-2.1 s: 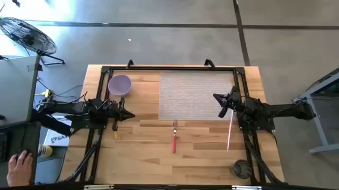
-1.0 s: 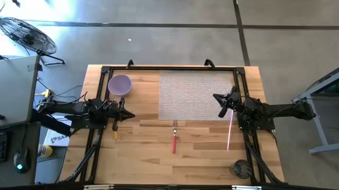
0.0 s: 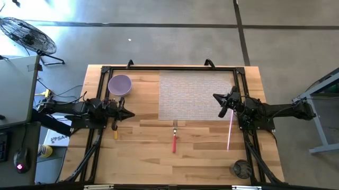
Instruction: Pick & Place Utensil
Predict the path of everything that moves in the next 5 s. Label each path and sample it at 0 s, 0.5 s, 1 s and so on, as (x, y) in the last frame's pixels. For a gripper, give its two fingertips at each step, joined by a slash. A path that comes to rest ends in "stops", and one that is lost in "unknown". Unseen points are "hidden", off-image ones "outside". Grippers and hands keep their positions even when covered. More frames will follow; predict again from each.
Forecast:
robot's left gripper: (135, 115)/(135, 116) (135, 107)/(135, 107) (137, 95)/(137, 95) (135, 86)/(135, 87) (139, 81)/(139, 81) (140, 89)/(140, 89) (138, 85)/(138, 85) (135, 82)/(135, 82) (135, 85)/(137, 86) (129, 85)/(134, 87) (127, 89)/(132, 91)

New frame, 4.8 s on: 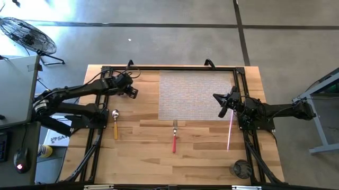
purple bowl: (120, 85) (123, 85) (126, 85) (138, 83) (162, 82) (185, 83) (194, 86) (195, 88) stops
robot's left gripper: (126, 87)/(132, 89) (128, 90)/(132, 92) (134, 91)/(135, 91) (145, 91)/(145, 91) (165, 92)/(165, 92) (186, 96)/(186, 96) (193, 97)/(193, 98) (194, 99)/(194, 99) (196, 95)/(196, 98) (184, 88)/(183, 95) (176, 87)/(177, 91)

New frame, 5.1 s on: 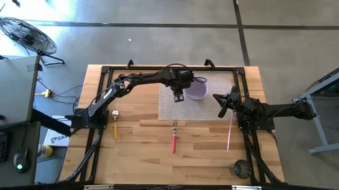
robot's left gripper: (178, 88)/(179, 92) (186, 90)/(187, 94) (175, 89)/(176, 93) (151, 85)/(152, 89) (131, 94)/(133, 98) (151, 110)/(152, 115) (155, 122)/(155, 127) (154, 124)/(153, 128) stops
robot's right gripper: (213, 95)/(213, 95) (213, 95)/(213, 95) (213, 95)/(213, 95) (213, 95)/(213, 95) (213, 95)/(213, 95) (213, 95)/(213, 95) (211, 92)/(211, 92) (193, 107)/(193, 107) (205, 129)/(206, 127) (214, 149)/(222, 141) (229, 165)/(240, 155)

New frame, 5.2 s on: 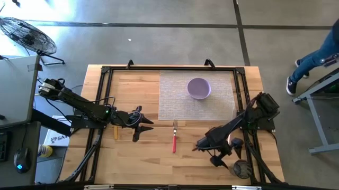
dark drinking glass: (241, 169) (242, 171) (243, 172) (240, 170) (216, 157) (202, 138) stops
robot's right gripper: (229, 169)/(241, 159) (231, 174)/(242, 165) (235, 177)/(245, 167) (231, 175)/(241, 166) (206, 159)/(219, 155) (193, 138)/(206, 138) (192, 135)/(205, 135) (188, 124)/(200, 124) (205, 125)/(216, 121) (211, 149)/(219, 137) (207, 155)/(214, 142)

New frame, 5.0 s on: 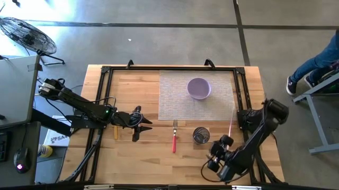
dark drinking glass: (201, 136) (201, 135) (199, 134) (194, 130) (197, 114) (218, 78) (226, 66) (226, 70) stops
robot's right gripper: (207, 155)/(214, 142) (201, 151)/(207, 138) (193, 144)/(199, 131) (186, 139)/(193, 127) (188, 120)/(197, 111) (209, 76)/(223, 75) (218, 65)/(230, 68) (219, 69)/(230, 73) (219, 70)/(230, 75) (218, 71)/(229, 75) (216, 72)/(227, 76)

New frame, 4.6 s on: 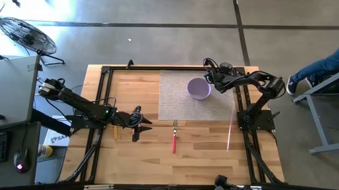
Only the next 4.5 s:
robot's right gripper: (217, 71)/(228, 75) (216, 73)/(227, 76) (217, 73)/(228, 77) (216, 75)/(227, 78) (217, 76)/(228, 79) (213, 79)/(224, 81) (197, 86)/(207, 84) (182, 92)/(191, 87) (188, 94)/(198, 89) (191, 90)/(202, 86)

